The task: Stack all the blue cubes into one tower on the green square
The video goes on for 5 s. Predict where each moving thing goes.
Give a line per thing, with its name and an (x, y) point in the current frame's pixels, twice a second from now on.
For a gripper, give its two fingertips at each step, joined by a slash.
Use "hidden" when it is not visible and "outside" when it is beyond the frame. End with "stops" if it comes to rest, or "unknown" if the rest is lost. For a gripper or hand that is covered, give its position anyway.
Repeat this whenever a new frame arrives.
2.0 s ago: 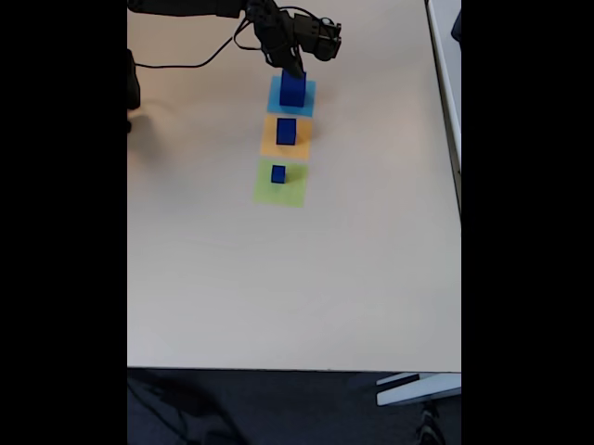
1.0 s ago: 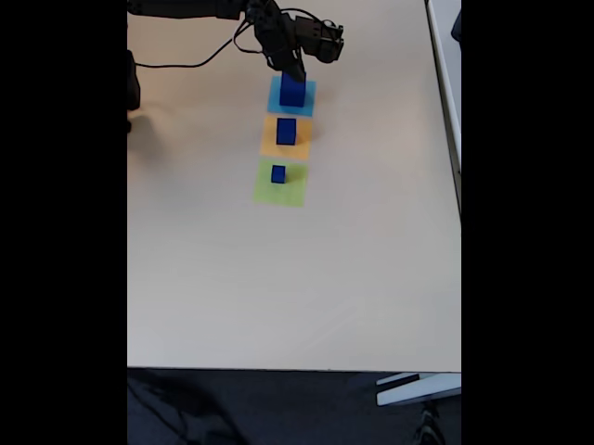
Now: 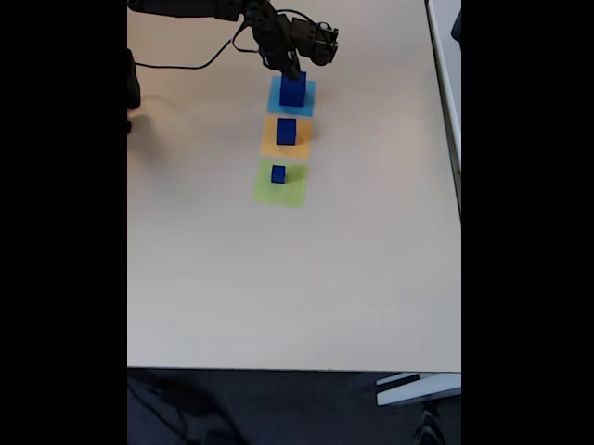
gripper: (301, 75)/(301, 77) (297, 74)/(297, 76) (297, 73)/(297, 76) (298, 75)/(298, 78) (298, 75)/(298, 79) (298, 75)/(298, 84) (304, 63)/(305, 73) (315, 58)/(318, 74) (317, 84)/(320, 116) (310, 104)/(316, 134) (302, 119)/(306, 150)

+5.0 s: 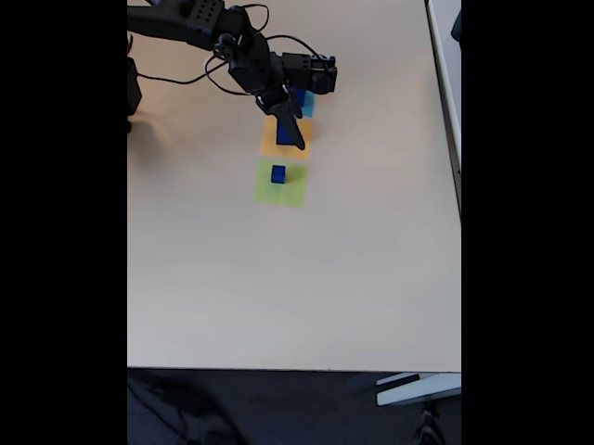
small blue cube: (278, 174) (278, 174) (278, 174) (278, 174) (279, 174) (279, 174) (280, 173) (287, 151) (291, 128) (293, 110) (293, 110)
gripper: (302, 119)/(306, 150) (285, 138)/(280, 169) (284, 156)/(278, 187) (282, 167)/(276, 195) (282, 169)/(277, 192) (281, 171)/(279, 180) (281, 171)/(279, 179) (287, 153)/(285, 160) (289, 120)/(288, 127) (293, 108)/(293, 116) (294, 110)/(293, 117)

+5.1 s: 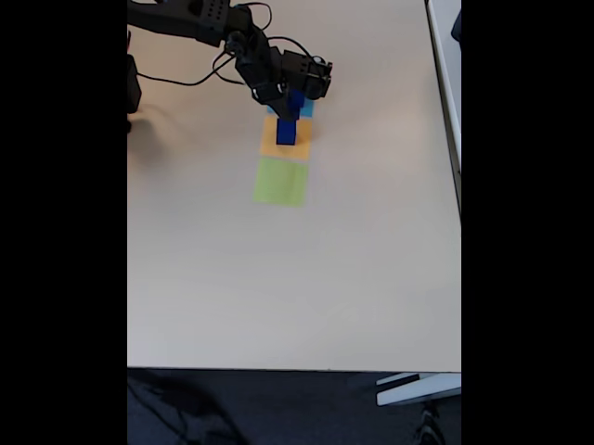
gripper: (294, 110)/(294, 117) (293, 113)/(292, 120) (292, 116)/(291, 123) (289, 118)/(288, 124) (290, 119)/(289, 125) (289, 118)/(288, 125) (289, 118)/(288, 125) (289, 120)/(287, 127) stops

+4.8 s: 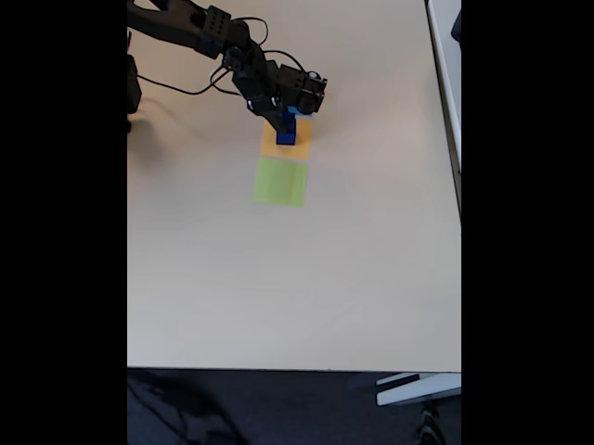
gripper: (289, 121)/(288, 129) (289, 121)/(287, 132) (289, 121)/(287, 133) (289, 118)/(287, 131) (289, 112)/(288, 126) (300, 99)/(301, 117) (326, 35)/(329, 55) (318, 30)/(318, 51) (304, 53)/(302, 73) (298, 69)/(296, 87) (298, 72)/(297, 89)

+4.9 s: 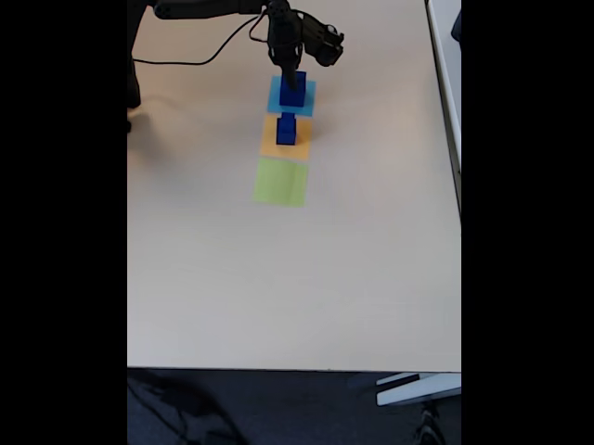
tiny blue cube: (294, 79) (294, 79) (294, 79) (294, 79) (294, 73) (296, 76) (295, 88) (292, 99) (291, 104) (290, 109) (289, 113)
gripper: (298, 72)/(296, 90) (299, 72)/(297, 87) (299, 71)/(298, 74) (299, 73)/(299, 75) (296, 71)/(296, 73) (301, 73)/(301, 75) (301, 83)/(301, 85) (296, 97)/(296, 99) (298, 102)/(298, 104) (293, 110)/(293, 112) (294, 110)/(294, 112)

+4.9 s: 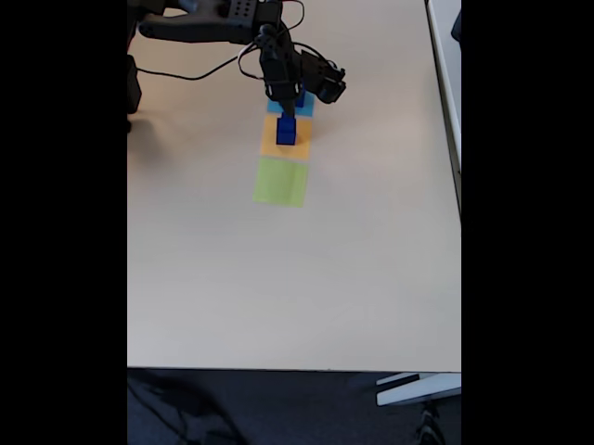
gripper: (294, 110)/(294, 112) (293, 112)/(293, 114) (293, 112)/(293, 114) (293, 112)/(293, 115) (292, 113)/(292, 119) (293, 113)/(292, 121) (294, 108)/(294, 119) (298, 89)/(300, 110) (316, 40)/(321, 69) (310, 48)/(313, 76) (303, 68)/(305, 95)

